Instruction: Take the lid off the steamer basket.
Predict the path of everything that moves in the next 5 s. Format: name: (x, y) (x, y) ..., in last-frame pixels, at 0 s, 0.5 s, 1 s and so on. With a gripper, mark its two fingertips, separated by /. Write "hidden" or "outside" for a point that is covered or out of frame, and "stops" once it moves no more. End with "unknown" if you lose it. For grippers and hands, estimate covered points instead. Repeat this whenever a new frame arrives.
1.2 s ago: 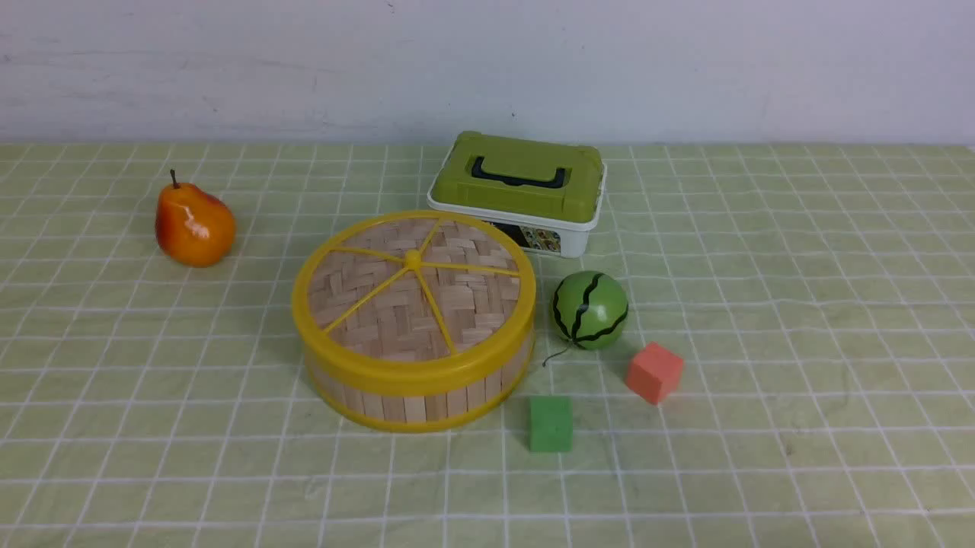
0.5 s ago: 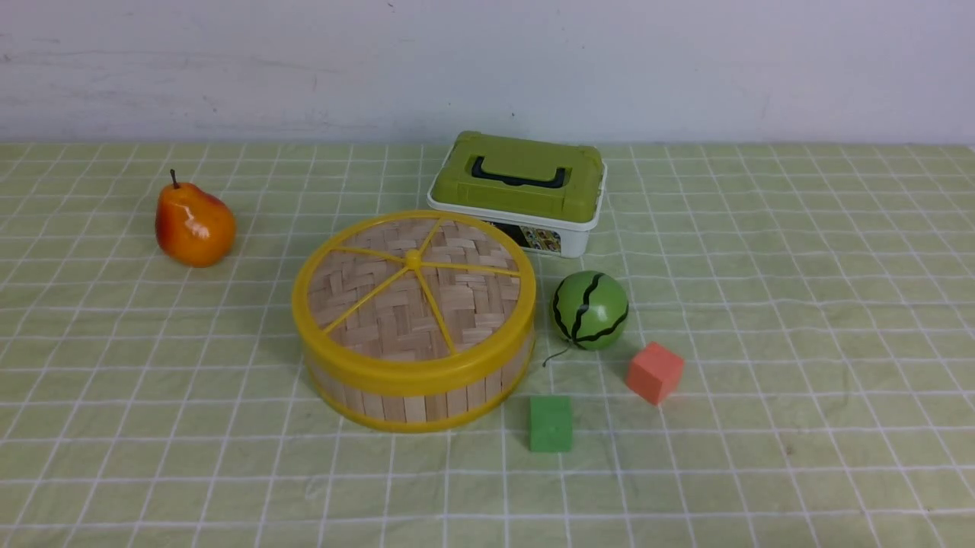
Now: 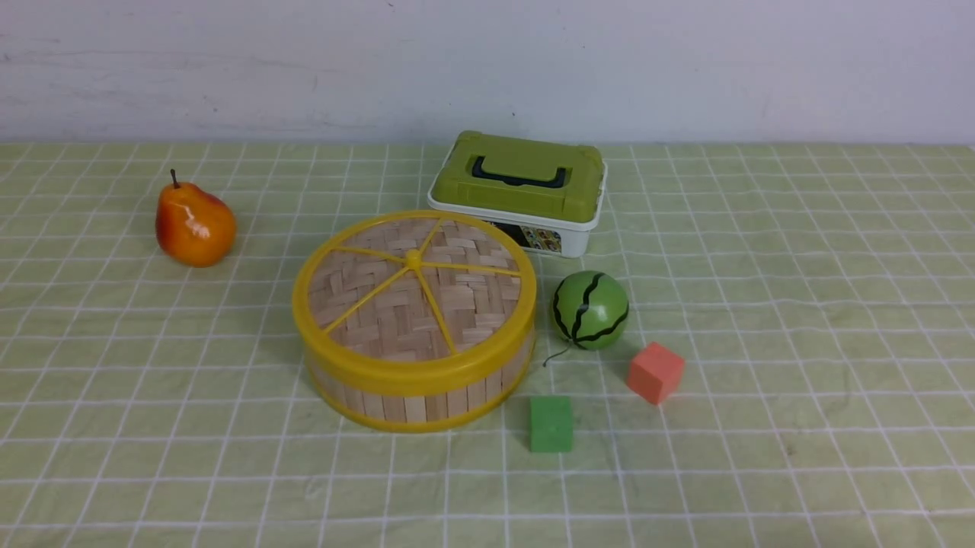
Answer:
yellow-rimmed woven bamboo steamer lid: (414, 298) (414, 298) (414, 298) (414, 298) (414, 298) (414, 298) (414, 298) (416, 265) (274, 203) (93, 178) (139, 322)
robot's left gripper: outside outside/(4, 514) outside outside (396, 168)/(396, 168) (428, 237)/(443, 240) (395, 258)/(437, 267) (409, 257)/(422, 260) outside (23, 178)/(47, 178) (118, 326)/(134, 324)

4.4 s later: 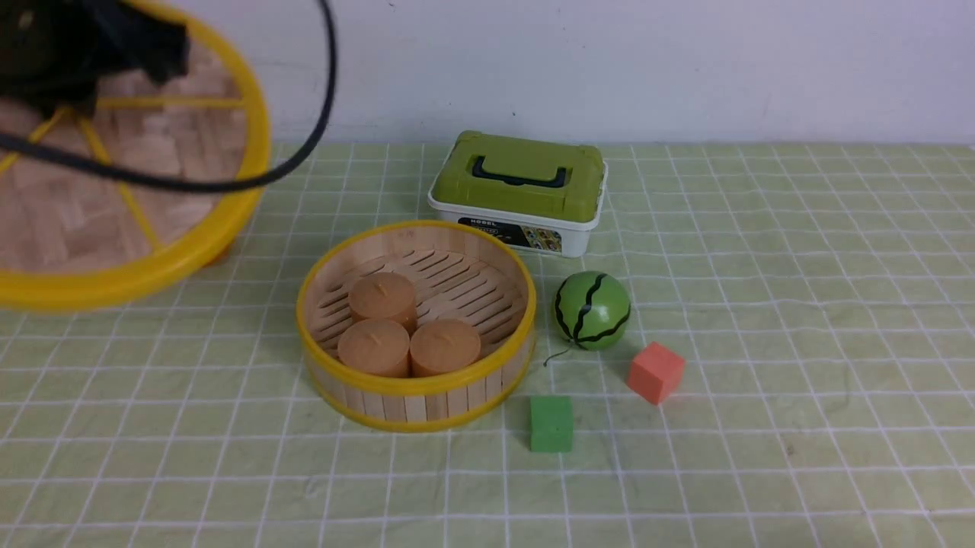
yellow-rimmed woven bamboo steamer lid: (84, 149) (129, 293) (157, 379) stops
robot's left gripper: (56, 83)/(81, 85) (104, 314)/(121, 312) (126, 296)/(165, 287) outside outside outside outside stops

